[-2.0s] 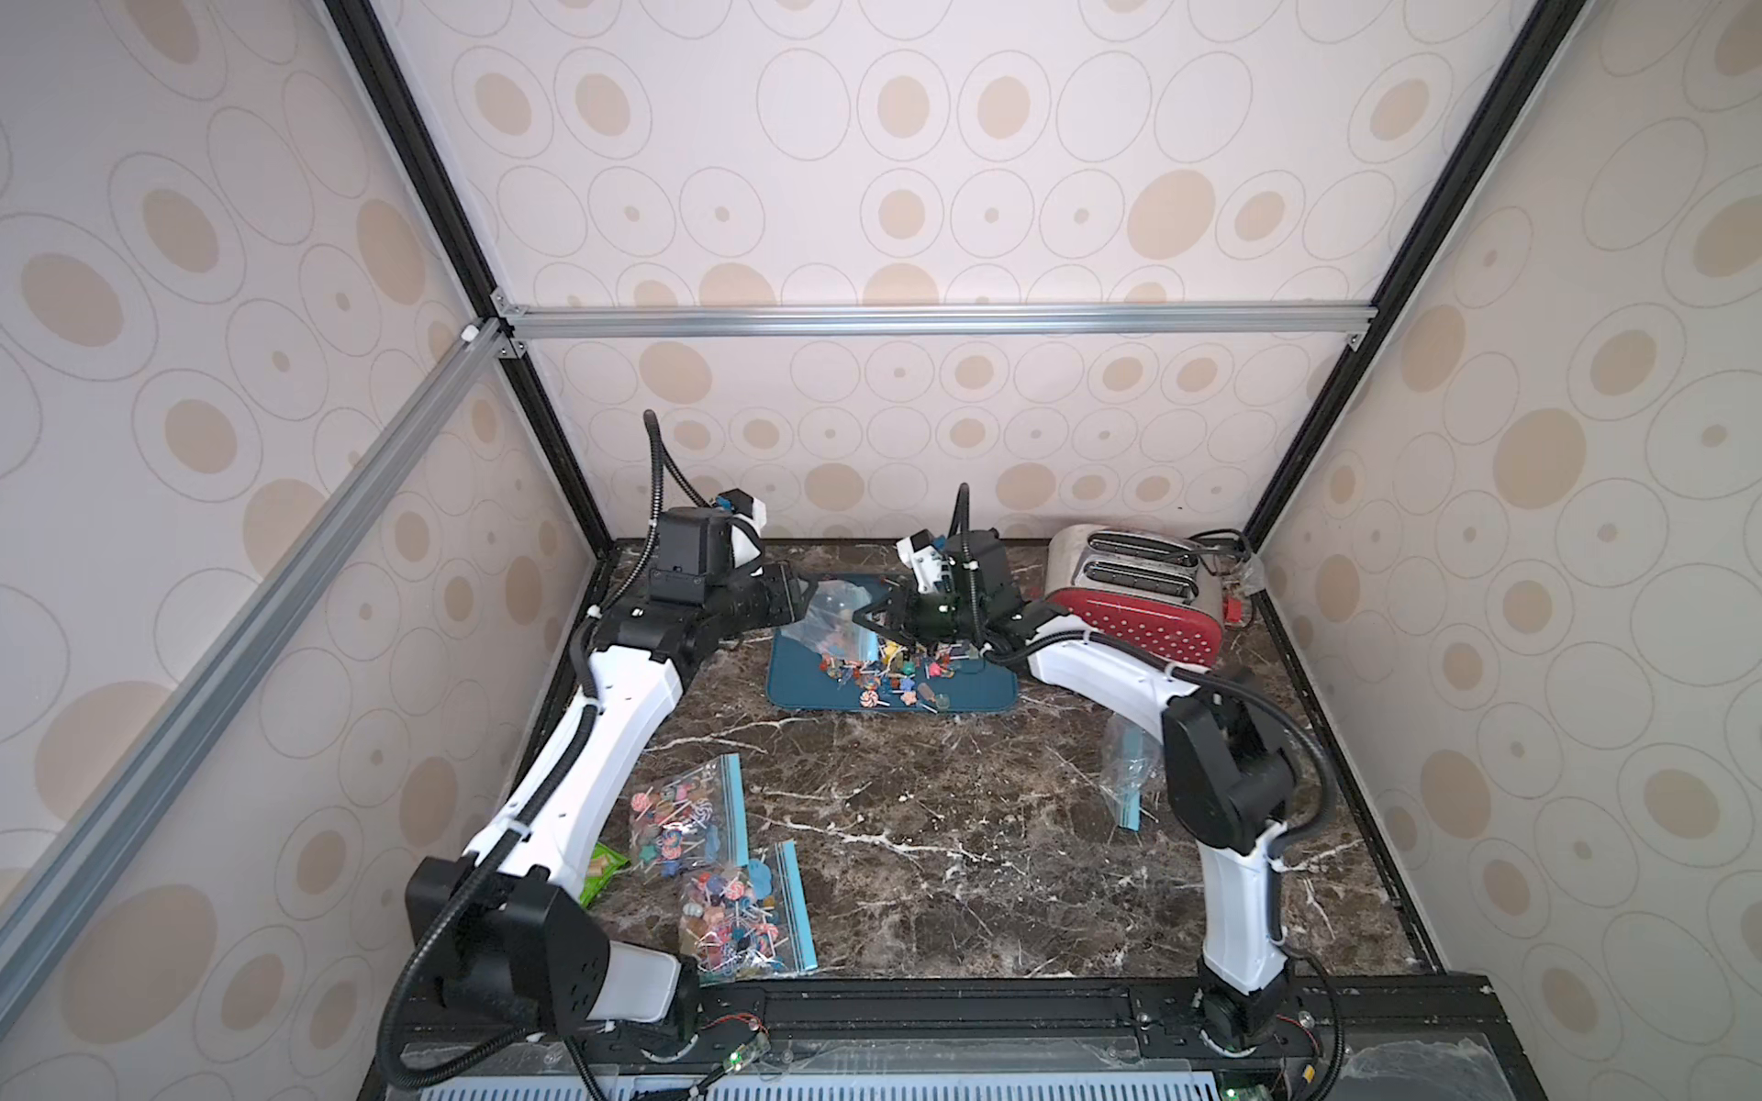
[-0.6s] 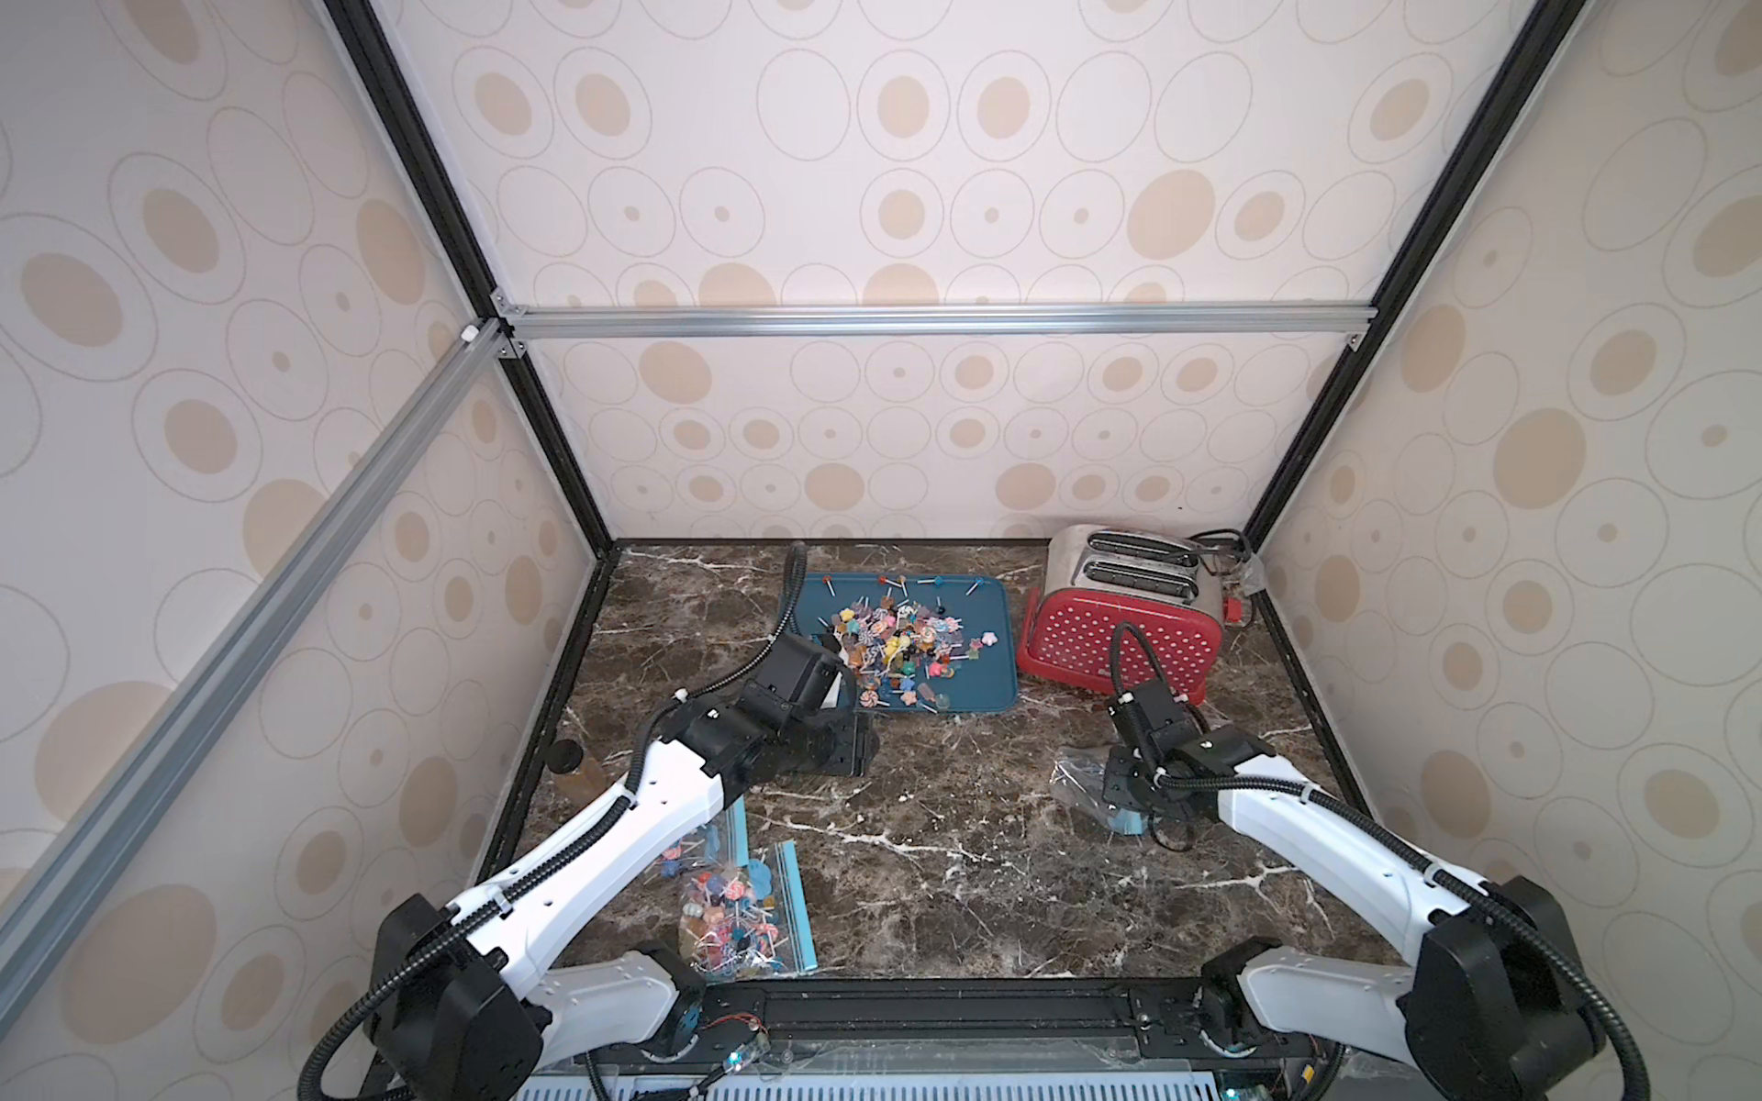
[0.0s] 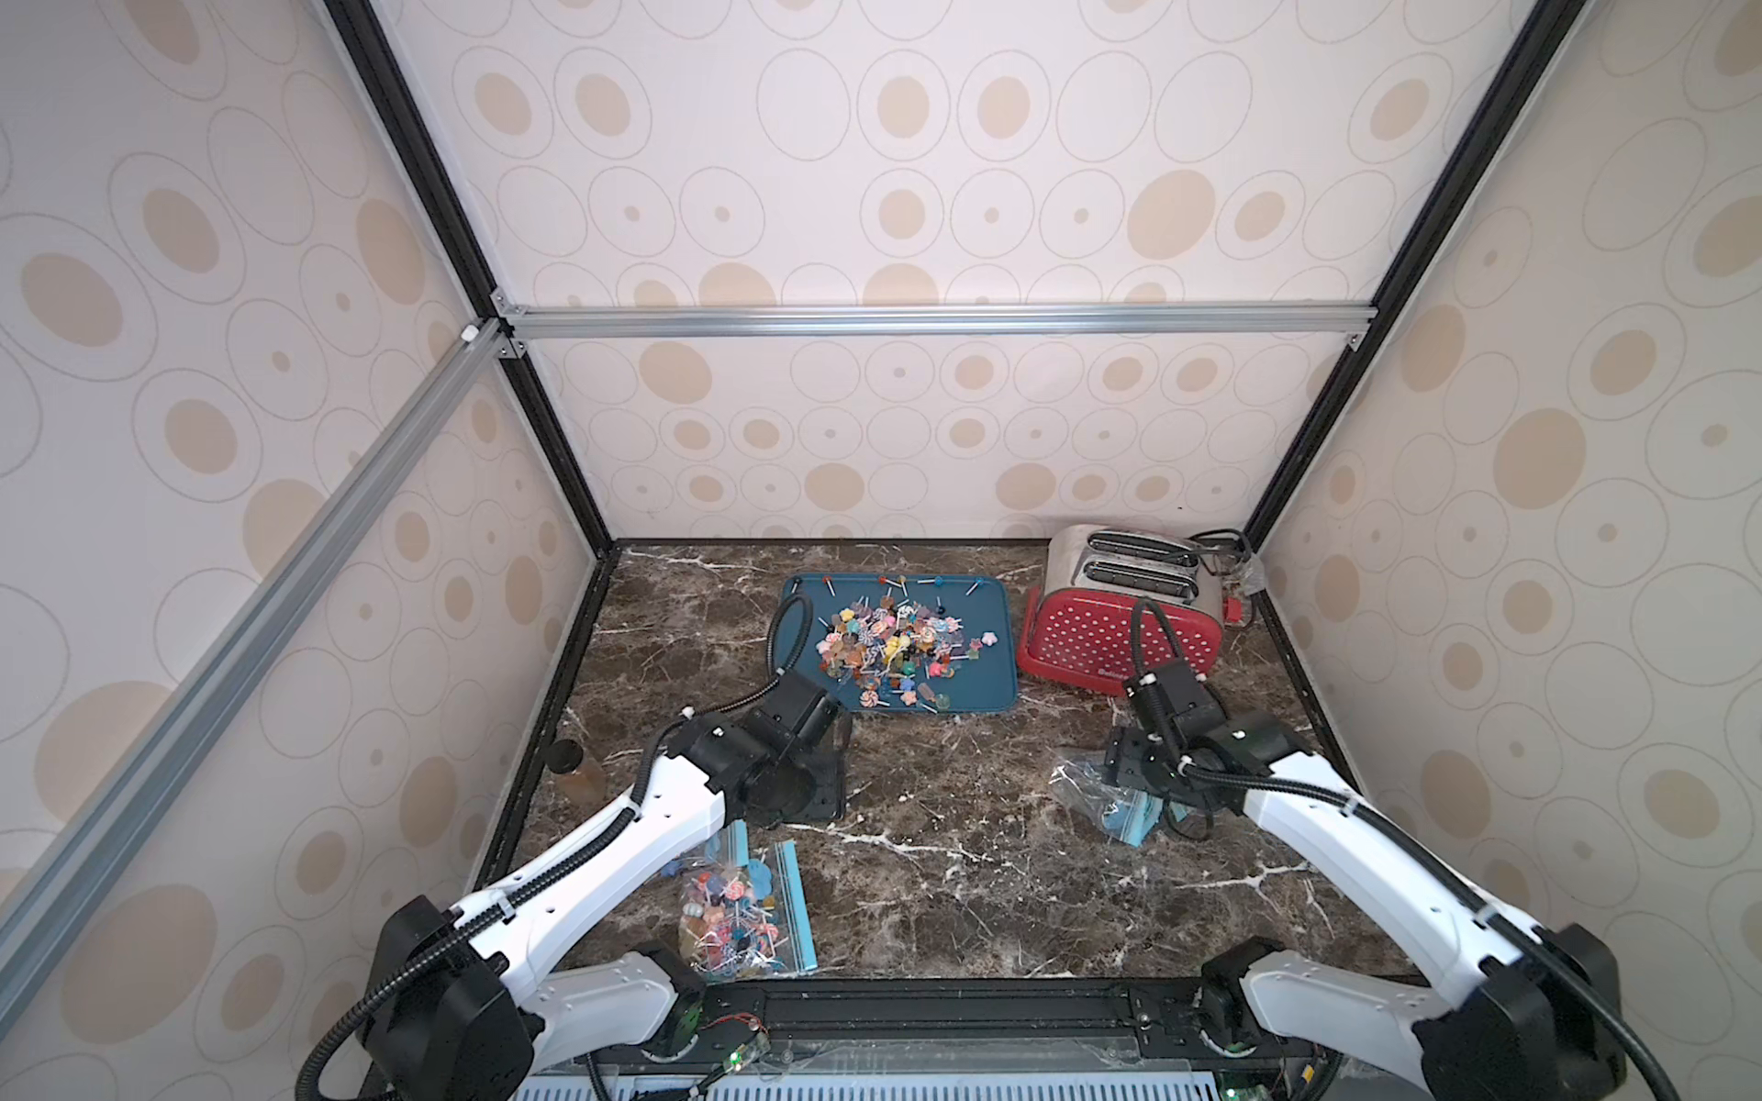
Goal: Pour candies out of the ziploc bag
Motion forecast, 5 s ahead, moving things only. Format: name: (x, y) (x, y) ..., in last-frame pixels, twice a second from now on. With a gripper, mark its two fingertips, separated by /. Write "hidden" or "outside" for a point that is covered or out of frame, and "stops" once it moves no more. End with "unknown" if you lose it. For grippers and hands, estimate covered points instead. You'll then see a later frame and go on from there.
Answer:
clear ziploc bag with blue seal: (746, 914) (746, 914) (746, 914) (746, 914) (751, 911) (787, 894) (819, 876) (826, 857) stops
robot's left gripper: (795, 805)/(842, 801) (760, 893)/(794, 886) (750, 899)/(776, 890) (652, 913)/(653, 912) (671, 930)/(672, 929) (719, 917)/(720, 917) (818, 818)/(818, 818) (821, 762)/(824, 762) (834, 870)/(859, 881) (834, 886)/(857, 898) (840, 887)/(862, 898)
robot's right gripper: (1112, 756)/(1170, 773) (1041, 743)/(1077, 743) (989, 754)/(1014, 751) (983, 766)/(986, 765) (982, 772)/(982, 772) (990, 771)/(990, 771) (1006, 767)/(1006, 767) (1016, 770)/(1021, 769) (1015, 796)/(1024, 796) stops

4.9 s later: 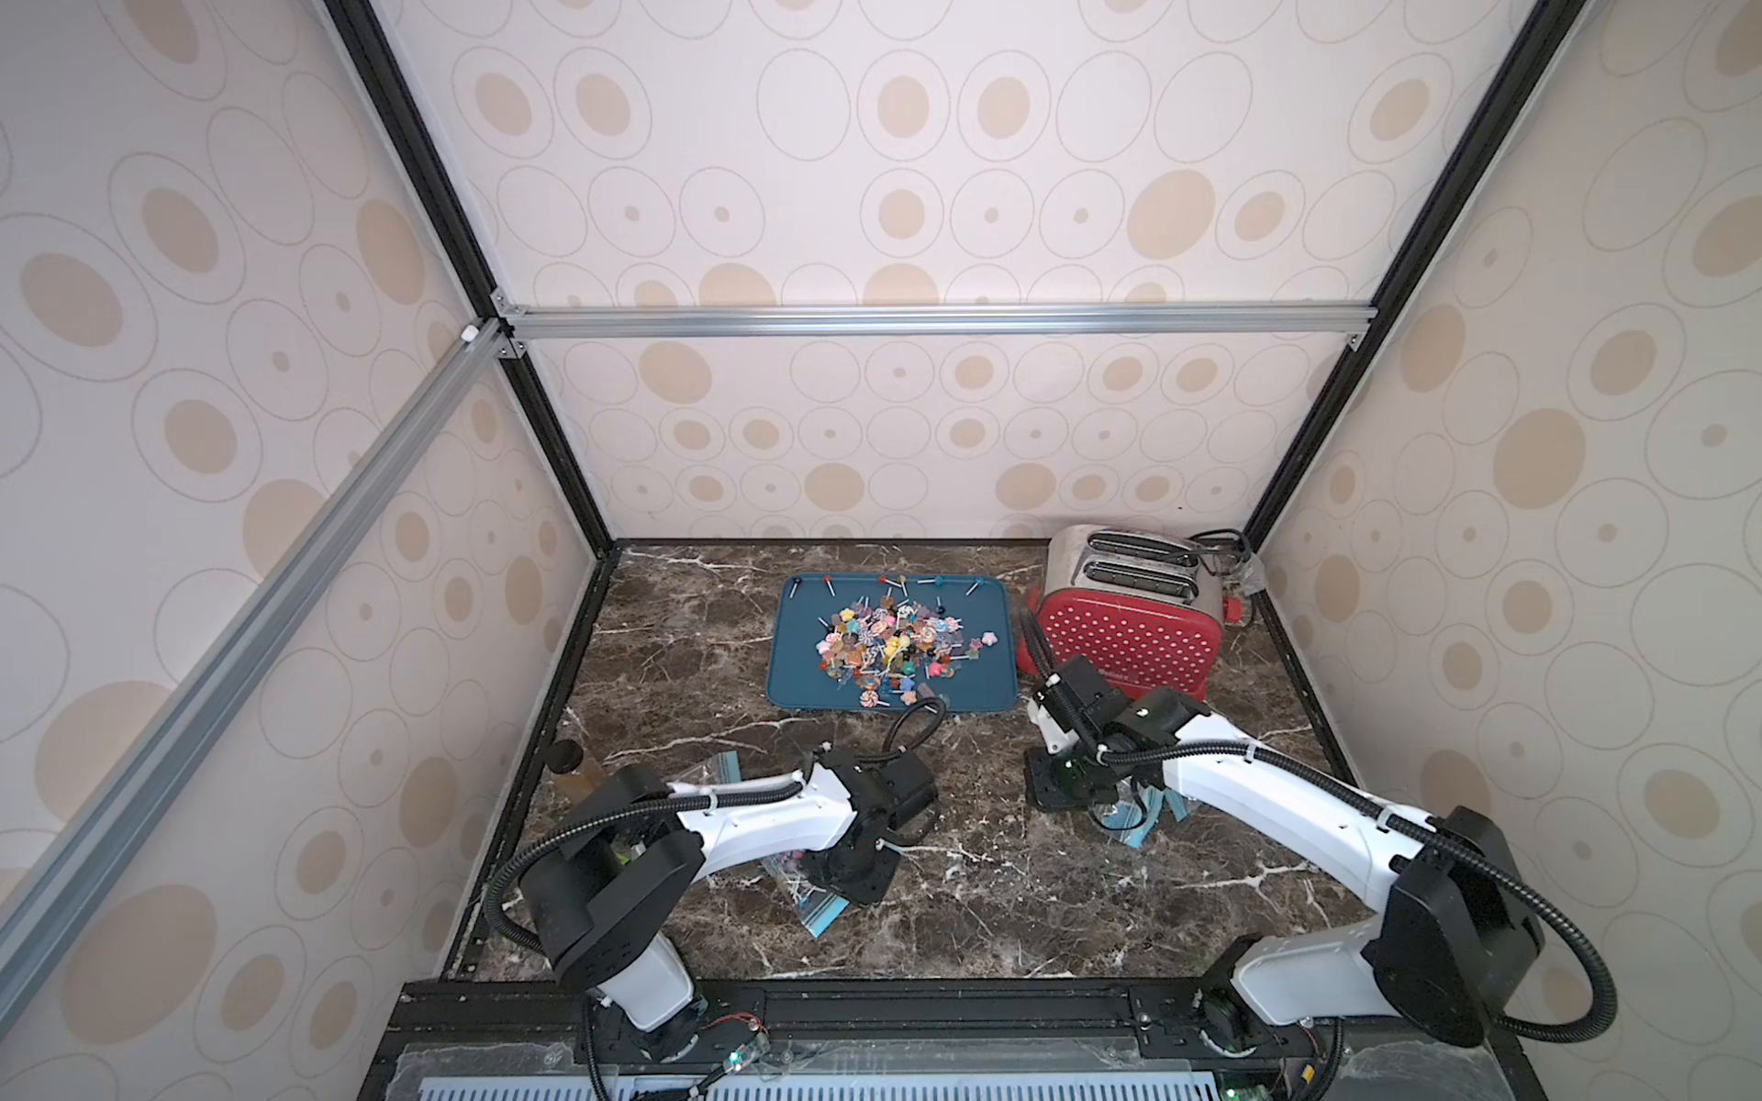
clear ziploc bag with blue seal: (826, 859) (826, 856) (826, 856) (829, 856) (873, 848) stops
robot's left gripper: (839, 887)/(862, 898) (844, 886)/(853, 891) (847, 887)/(851, 889) (855, 887)/(855, 887) (918, 849)/(919, 849) stops
robot's right gripper: (1022, 796)/(1033, 796) (1022, 796)/(1033, 796) (1021, 796)/(1032, 796) (1010, 801)/(1020, 801) (977, 820)/(987, 821) (942, 829)/(952, 830) (934, 822)/(945, 824) (931, 821)/(942, 823) (927, 821)/(938, 823) (924, 819)/(931, 821) (922, 822)/(922, 822)

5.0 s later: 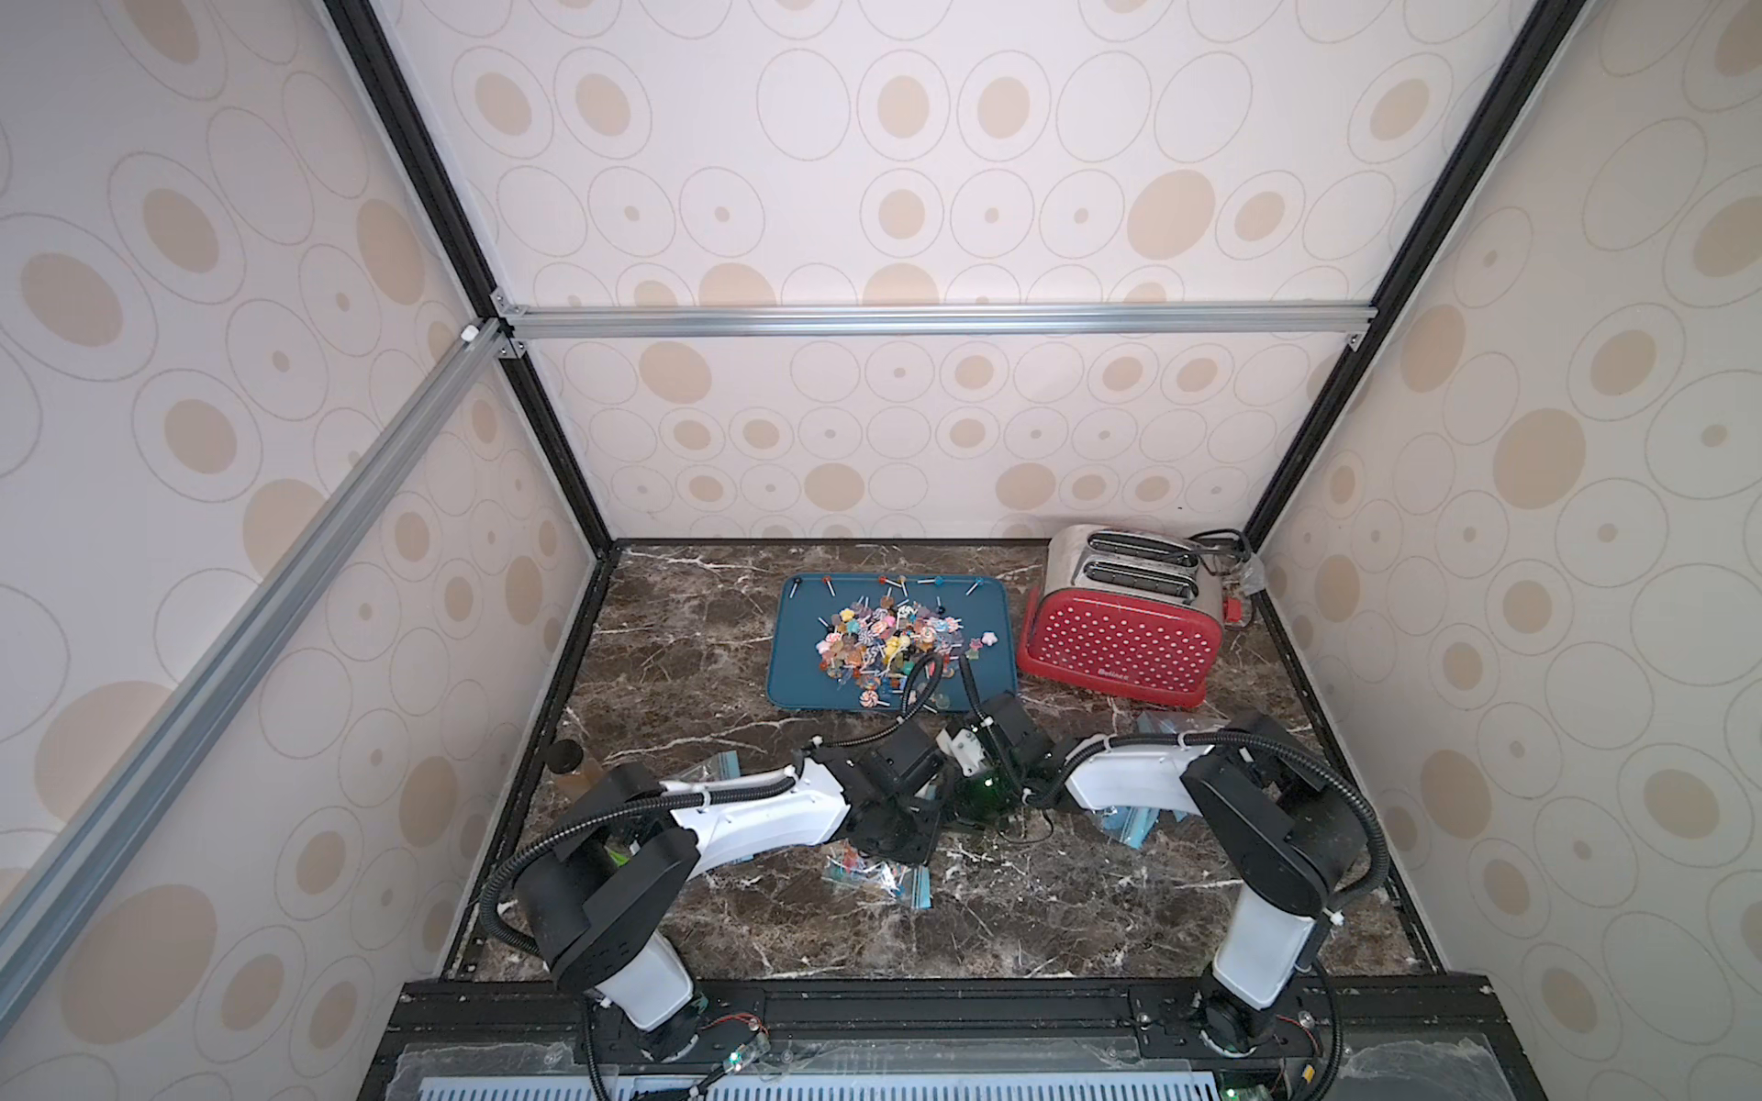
robot's left gripper: (918, 849)/(928, 852) (915, 847)/(930, 851) (914, 837)/(935, 842) (911, 837)/(924, 839) (905, 839)/(917, 841) (910, 844)/(921, 846) (914, 846)/(914, 846) (909, 837)/(909, 837) (906, 833)/(907, 833) (910, 821)/(911, 820) (909, 797)/(909, 797)

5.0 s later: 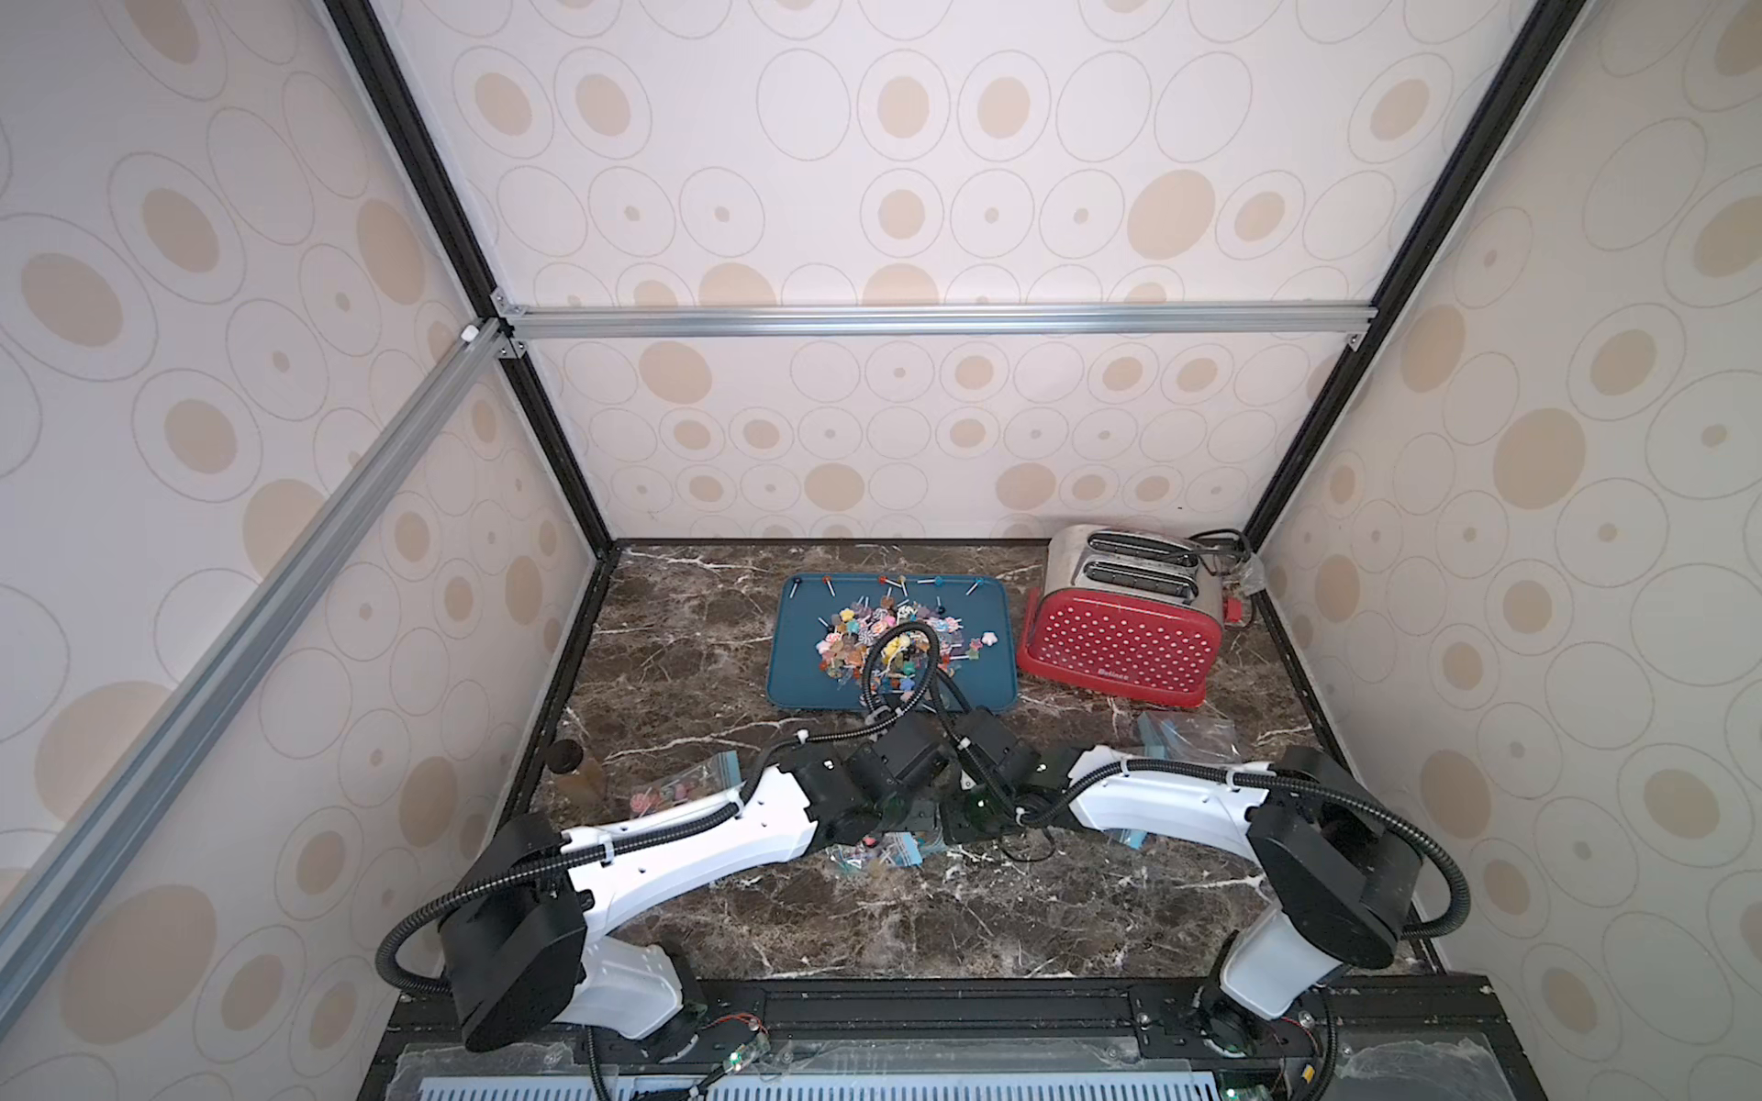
clear ziploc bag with blue seal: (881, 829) (898, 831) (914, 842) stops
robot's left gripper: (909, 797)/(909, 797) (929, 793)/(930, 793) (923, 791)/(938, 793) (898, 778)/(916, 778) (881, 787)/(904, 786) (843, 829)/(889, 822) (868, 831)/(906, 823) (879, 832)/(900, 827) (859, 843)/(884, 839) (878, 837)/(881, 837) (880, 833)/(881, 833)
robot's right gripper: (942, 823)/(943, 823) (956, 828)/(979, 826) (949, 824)/(979, 825) (942, 836)/(972, 838) (930, 840)/(954, 842) stops

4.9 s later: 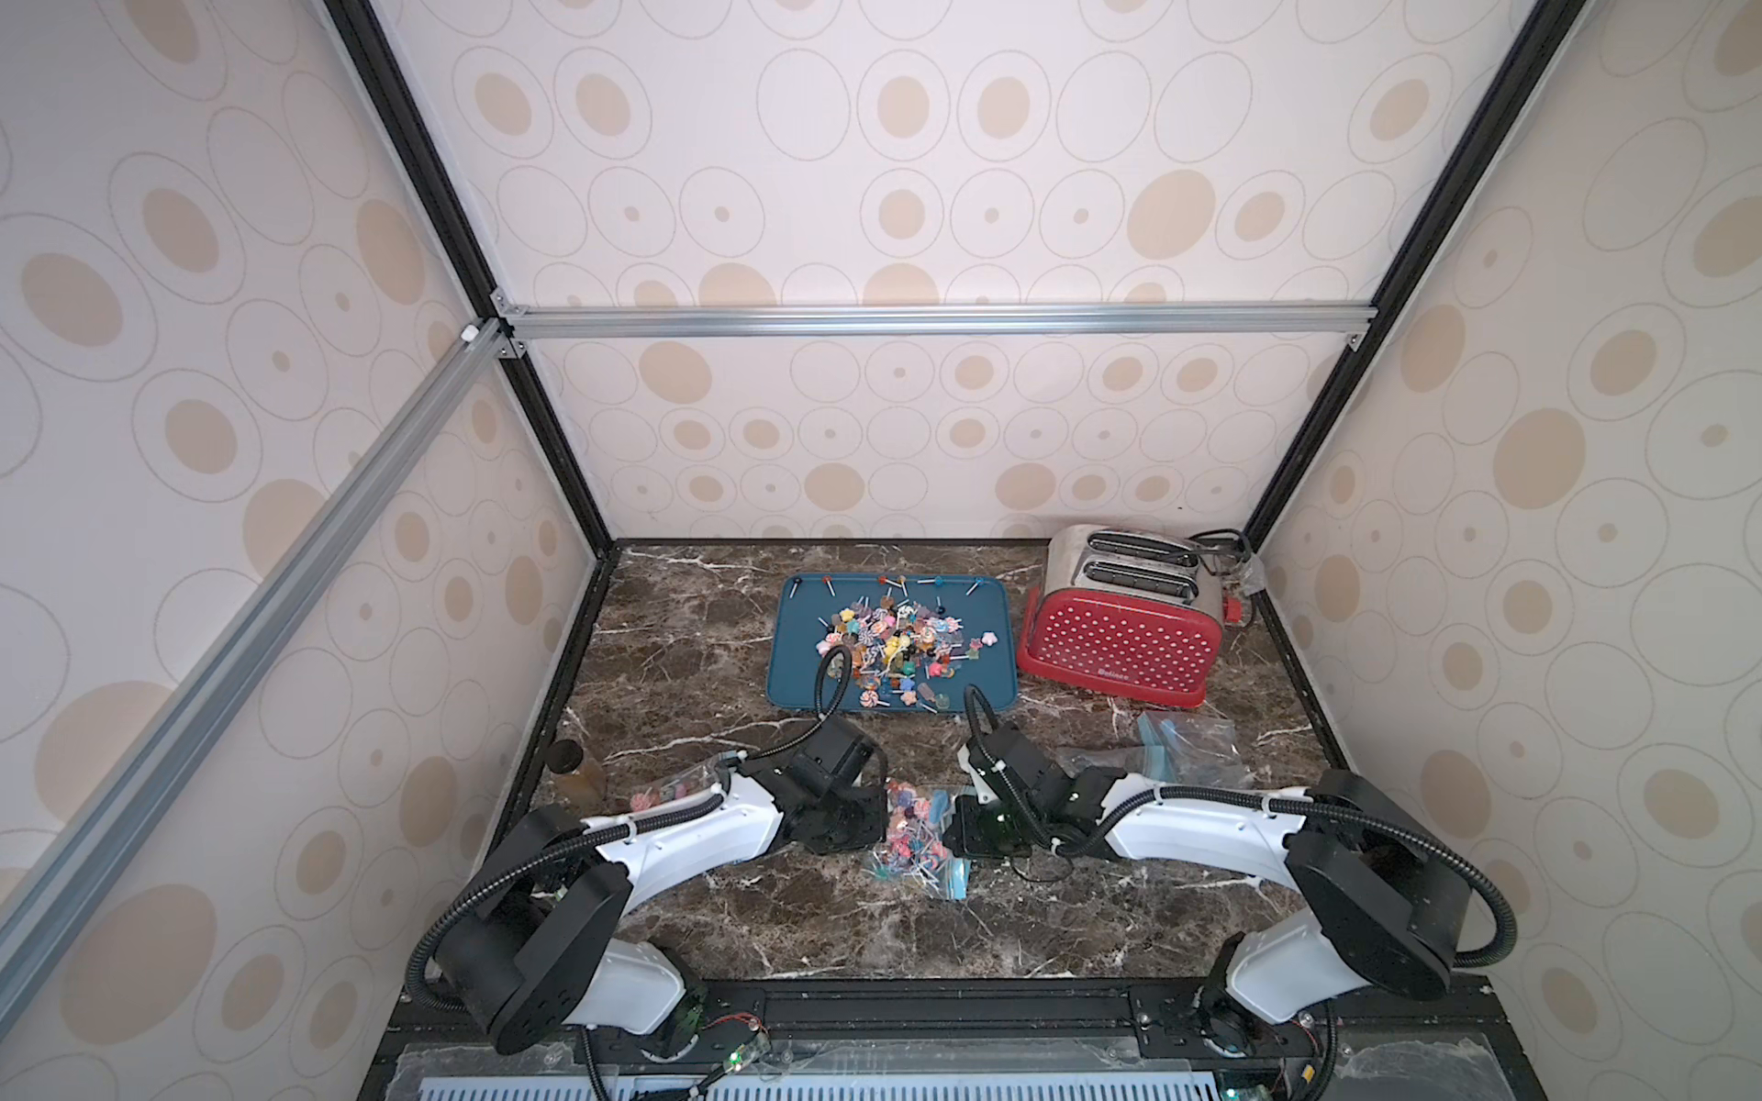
clear ziploc bag with blue seal: (917, 837) (922, 825) (907, 761) (890, 690) (873, 619) (873, 614) (867, 614) (859, 603) (952, 667) (1044, 731) (1090, 743)
robot's left gripper: (880, 833)/(881, 833) (880, 814)/(881, 814) (873, 764)/(873, 764) (835, 664)/(835, 664) (841, 609)/(841, 609) (865, 574)/(866, 573) (866, 560)/(867, 560) (861, 552)/(862, 552) (897, 562)/(898, 562) (1046, 681)/(1046, 681) (1130, 649)/(1130, 649)
robot's right gripper: (941, 840)/(941, 840) (927, 816)/(927, 816) (896, 746)/(896, 746) (884, 641)/(884, 641) (885, 598)/(885, 598) (895, 614)/(895, 614) (894, 616)/(904, 621) (908, 614)/(923, 621) (966, 637)/(986, 642) (1091, 690)/(1116, 696) (1143, 710)/(1171, 716)

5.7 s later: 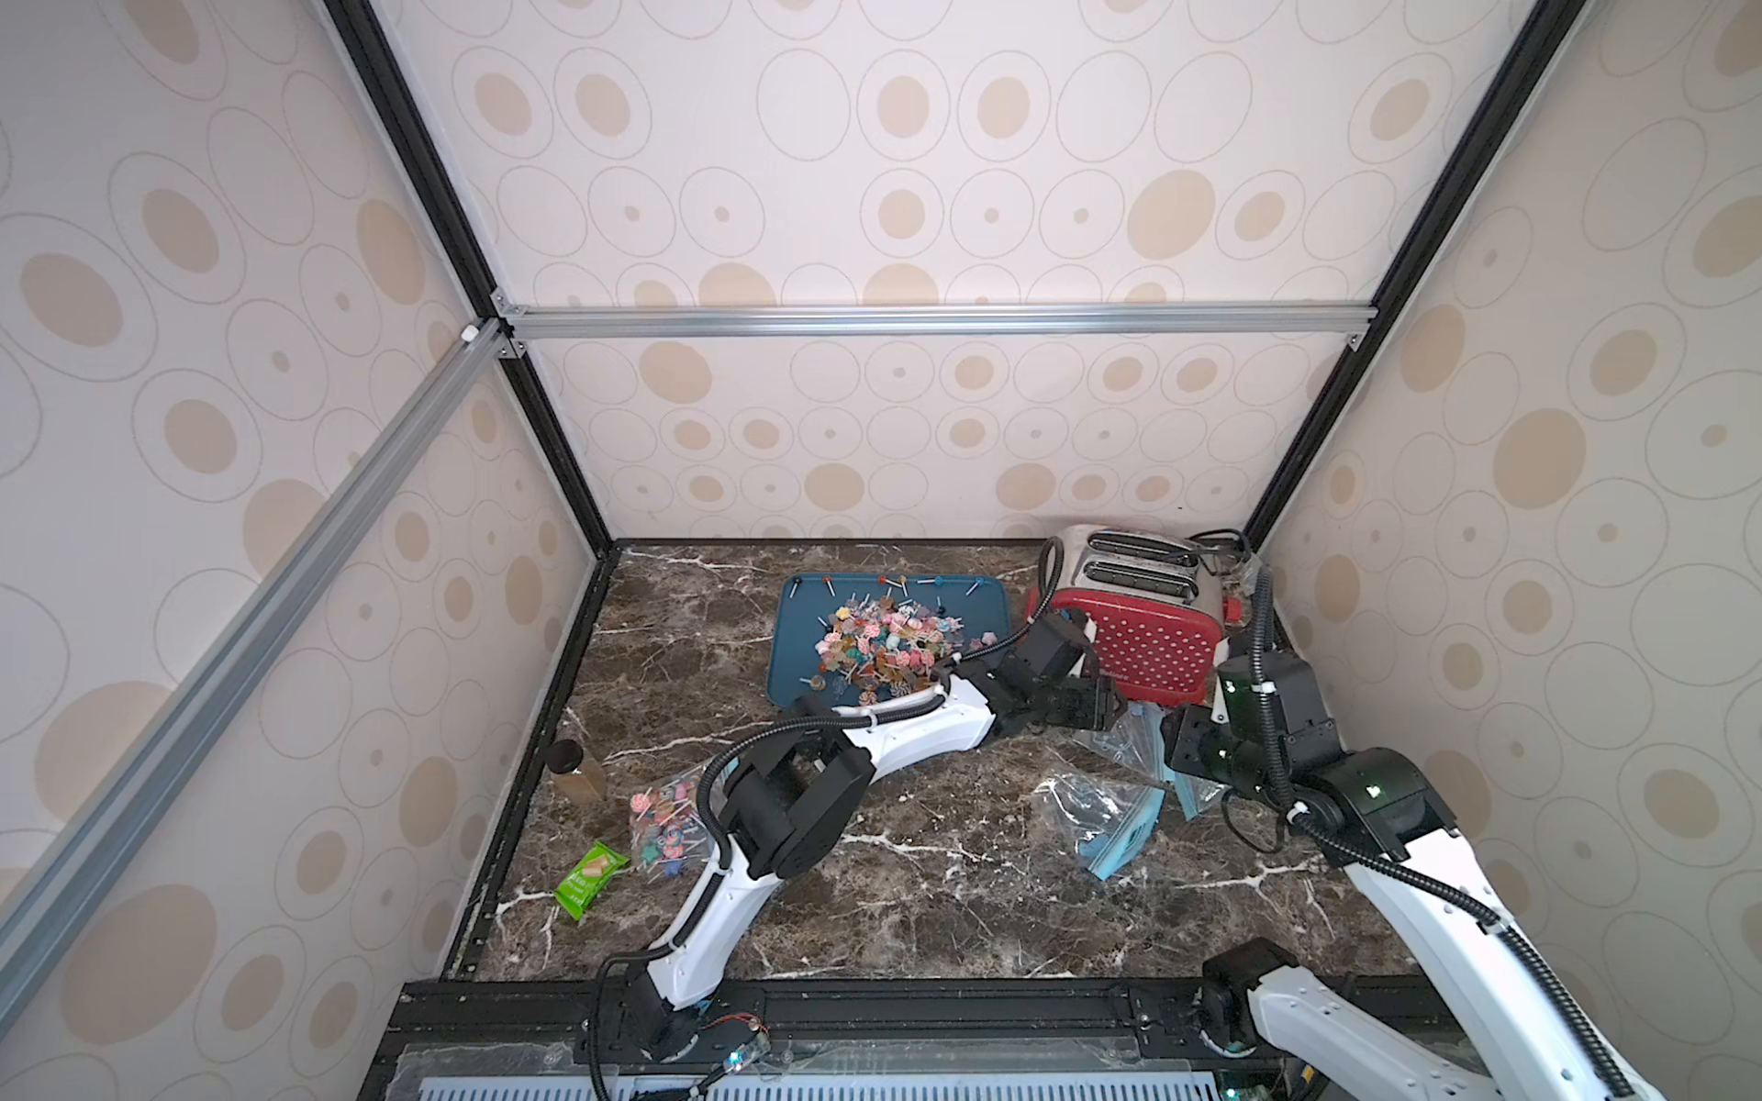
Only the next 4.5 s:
candy-filled ziploc bag: (691, 817) (691, 817) (691, 817) (691, 817) (692, 817) (708, 818) (795, 820) (812, 823) stops
robot's left gripper: (1089, 702)/(1127, 705) (996, 670)/(1067, 681) (730, 789)/(775, 774) (652, 817)/(652, 816) (637, 817)/(637, 817) (676, 812)/(676, 811) (779, 800)/(780, 800) (752, 754)/(752, 754) (839, 815)/(840, 815) (837, 829)/(837, 829)
robot's right gripper: (1164, 719)/(1195, 727) (1111, 725)/(1139, 730) (924, 775)/(943, 771) (901, 788)/(914, 785) (913, 802)/(924, 800) (931, 788)/(943, 785) (944, 783)/(956, 780) (951, 783)/(965, 780) (993, 769)/(1007, 768) (998, 772)/(1012, 772)

